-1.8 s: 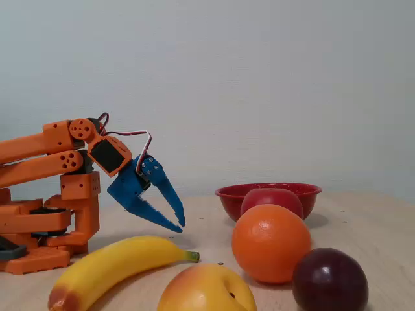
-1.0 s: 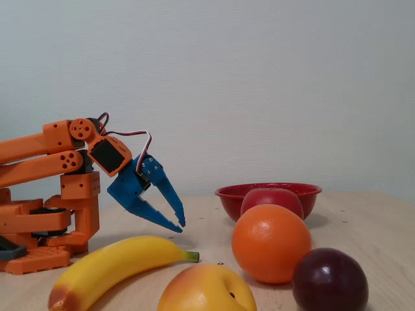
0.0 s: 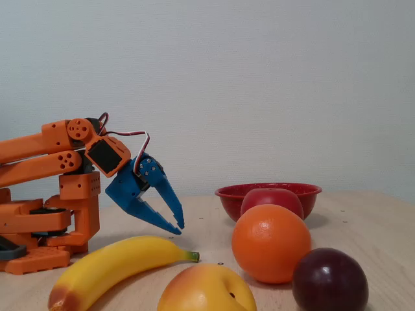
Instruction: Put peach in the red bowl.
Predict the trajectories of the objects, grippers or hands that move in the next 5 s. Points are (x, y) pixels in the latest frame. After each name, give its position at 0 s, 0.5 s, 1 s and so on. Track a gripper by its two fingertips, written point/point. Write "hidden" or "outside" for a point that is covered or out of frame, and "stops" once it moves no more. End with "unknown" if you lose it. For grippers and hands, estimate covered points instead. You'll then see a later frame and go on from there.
gripper: (176, 245)/(176, 245) (179, 220)/(179, 220) (180, 196)/(180, 196) (182, 182)/(182, 182) (187, 171)/(187, 171) (168, 175)/(168, 175) (136, 197)/(149, 194) (107, 225)/(179, 218) (104, 258)/(222, 252) (102, 293)/(228, 292) (115, 307)/(242, 305)

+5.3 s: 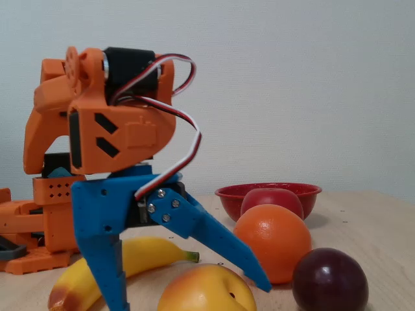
yellow-red peach: (207, 308) (207, 308) (204, 309) (203, 309) (202, 309) (202, 309) (198, 310) (198, 310) (198, 310) (190, 277) (179, 237)
gripper: outside outside outside outside outside outside outside outside outside outside (146, 295)/(244, 281)

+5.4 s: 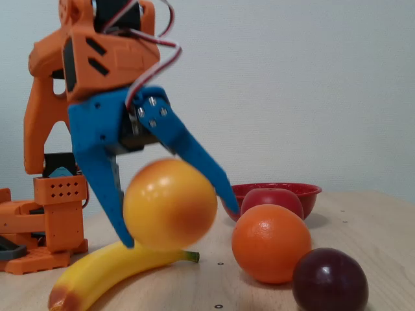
yellow-red peach: (170, 205) (247, 143) (285, 112) (278, 110) (258, 113) (258, 149) (255, 176) (254, 188) (254, 197) (257, 199) (258, 200)
gripper: (133, 243)/(226, 226) (233, 182)/(306, 156) (276, 140)/(320, 113) (273, 134)/(298, 110) (253, 135)/(270, 113) (251, 171)/(269, 154) (243, 197)/(262, 185) (240, 200)/(262, 188) (246, 198)/(269, 186) (250, 172)/(259, 166) (242, 145)/(242, 145)

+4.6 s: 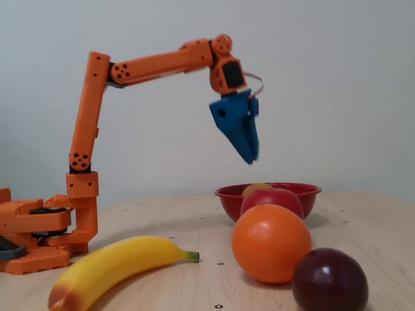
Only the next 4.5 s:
gripper: (250, 164)/(252, 163) (237, 141)/(237, 141) (210, 138)/(210, 138) (175, 157)/(175, 157) (162, 182)/(162, 182) (155, 210)/(155, 210) (159, 250)/(159, 250) (161, 257)/(161, 257) stops

